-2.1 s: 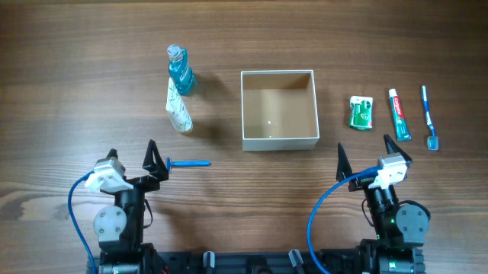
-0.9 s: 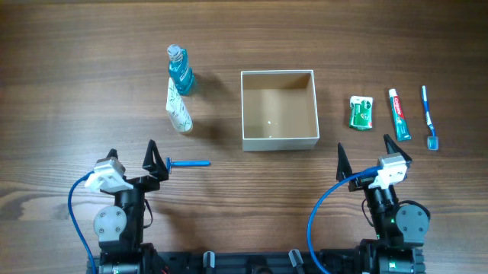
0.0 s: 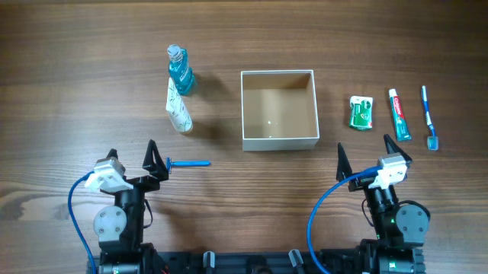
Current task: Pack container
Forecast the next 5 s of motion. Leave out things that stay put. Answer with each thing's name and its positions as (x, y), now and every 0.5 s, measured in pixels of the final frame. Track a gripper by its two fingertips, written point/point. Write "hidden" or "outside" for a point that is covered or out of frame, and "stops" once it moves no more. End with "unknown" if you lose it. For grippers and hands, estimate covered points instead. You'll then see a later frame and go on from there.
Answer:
robot's left gripper: (115, 150)/(151, 141) (115, 150)/(151, 141) (115, 150)/(151, 141) (110, 148)/(146, 139) (99, 141)/(139, 134) (85, 61)/(138, 63) (102, 20)/(148, 19) (138, 51)/(179, 49) (143, 65)/(185, 58) (145, 88)/(184, 74) (145, 93)/(185, 87)

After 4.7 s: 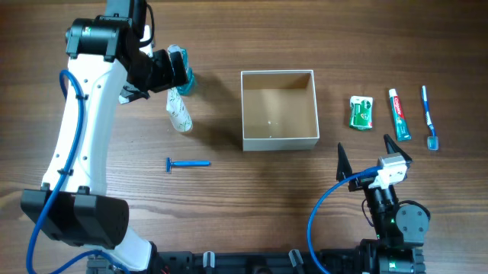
white patterned tube: (178, 108) (178, 108) (178, 108) (178, 108) (178, 108) (178, 108) (178, 108) (184, 107) (190, 93) (197, 67) (214, 35)
robot's left gripper: (144, 94)/(184, 82) (148, 96)/(187, 90) (150, 98)/(189, 93) (157, 100)/(196, 97) (156, 101)/(193, 100) (166, 103)/(183, 102) (174, 103)/(175, 103) (177, 101)/(178, 101) (185, 81)/(186, 81) (190, 70)/(191, 70) (196, 30)/(197, 30)

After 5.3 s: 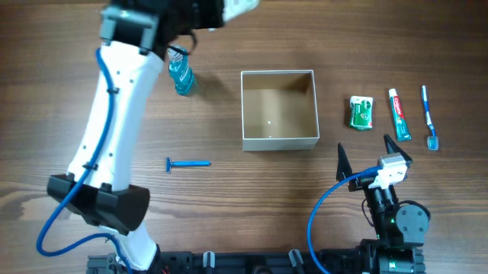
white patterned tube: (232, 6) (262, 43) (258, 70) (256, 83) (253, 87) (252, 85) (253, 79) stops
robot's left gripper: (224, 4)/(225, 4) (252, 46)/(253, 46) (252, 68)/(253, 68) (255, 74)/(256, 74) (249, 80)/(250, 80) (249, 83)/(250, 83) (245, 75)/(252, 76) (243, 72)/(256, 73) (246, 49)/(263, 49) (176, 32)/(199, 27) (136, 41)/(162, 32)

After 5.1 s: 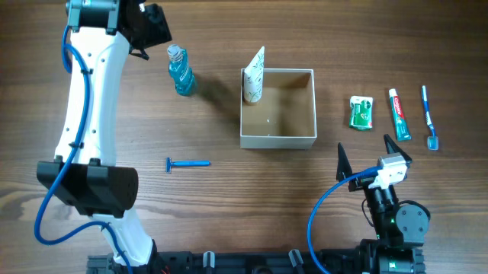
teal mouthwash bottle: (181, 72) (181, 72) (181, 72) (181, 72) (181, 72) (181, 72) (181, 72) (181, 72) (180, 72) (176, 56) (168, 29)
robot's left gripper: (137, 41)/(162, 33) (150, 41)/(175, 37) (153, 41)/(181, 38) (158, 49)/(184, 48) (161, 51)/(186, 52) (166, 55)/(189, 56) (166, 57)/(189, 59) (172, 59)/(187, 60) (175, 57)/(181, 58) (175, 54)/(181, 54) (157, 18)/(166, 18)

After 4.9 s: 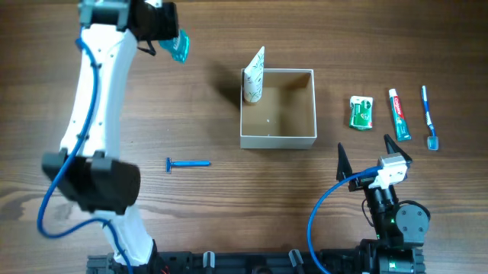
teal mouthwash bottle: (171, 40) (188, 1) (247, 20) (282, 41) (279, 63) (277, 85) (270, 95) (269, 95) (271, 93) (276, 90) (283, 85)
robot's left gripper: (162, 25)/(170, 25) outside outside (273, 37)/(282, 39) (270, 55)/(278, 57) (269, 69)/(278, 72) (267, 81)/(275, 83) (265, 79)/(273, 82) (267, 77)/(276, 80) (277, 72)/(286, 75) (280, 70)/(289, 74)

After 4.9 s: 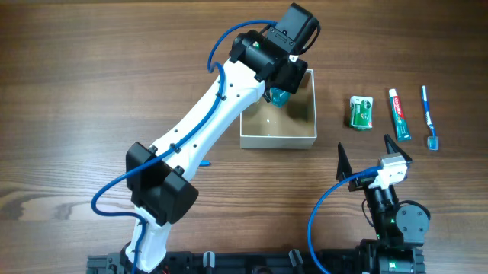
teal mouthwash bottle: (282, 87) (284, 78) (285, 75) (286, 77) hidden hidden (280, 81) stops
robot's left gripper: (280, 71)/(289, 74) (285, 62)/(293, 67) (288, 60)/(294, 67) (295, 64)/(299, 72) (286, 59)/(289, 67) (289, 61)/(292, 70) (286, 71)/(289, 79) (283, 69)/(286, 77) (281, 62)/(289, 82) (286, 54)/(293, 74) (288, 17)/(301, 49)

